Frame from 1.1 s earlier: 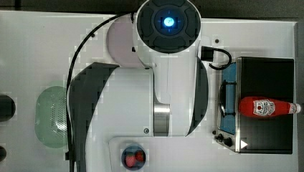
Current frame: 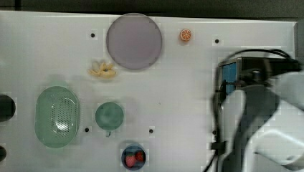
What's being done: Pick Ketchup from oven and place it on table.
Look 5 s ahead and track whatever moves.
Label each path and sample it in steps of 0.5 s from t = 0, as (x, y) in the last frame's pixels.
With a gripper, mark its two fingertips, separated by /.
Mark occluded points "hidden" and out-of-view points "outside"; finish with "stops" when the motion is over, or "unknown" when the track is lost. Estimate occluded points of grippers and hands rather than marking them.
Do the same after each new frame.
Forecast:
gripper: (248, 112)/(239, 83) (296, 130)/(297, 101) (278, 119)/(280, 94) (259, 115)/(259, 97) (284, 119)/(284, 99) (227, 85)/(219, 62) (164, 77)/(152, 62) (161, 99)/(150, 87) (168, 111)/(160, 100) (165, 100)/(152, 85) (167, 62)/(150, 38)

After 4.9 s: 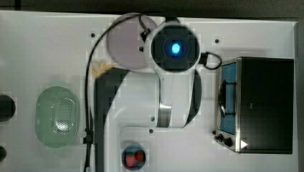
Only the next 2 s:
gripper: (166, 68)/(150, 45) (182, 62)/(163, 34) (177, 81)/(159, 56) (179, 83)/(161, 57) (174, 82)/(155, 55)

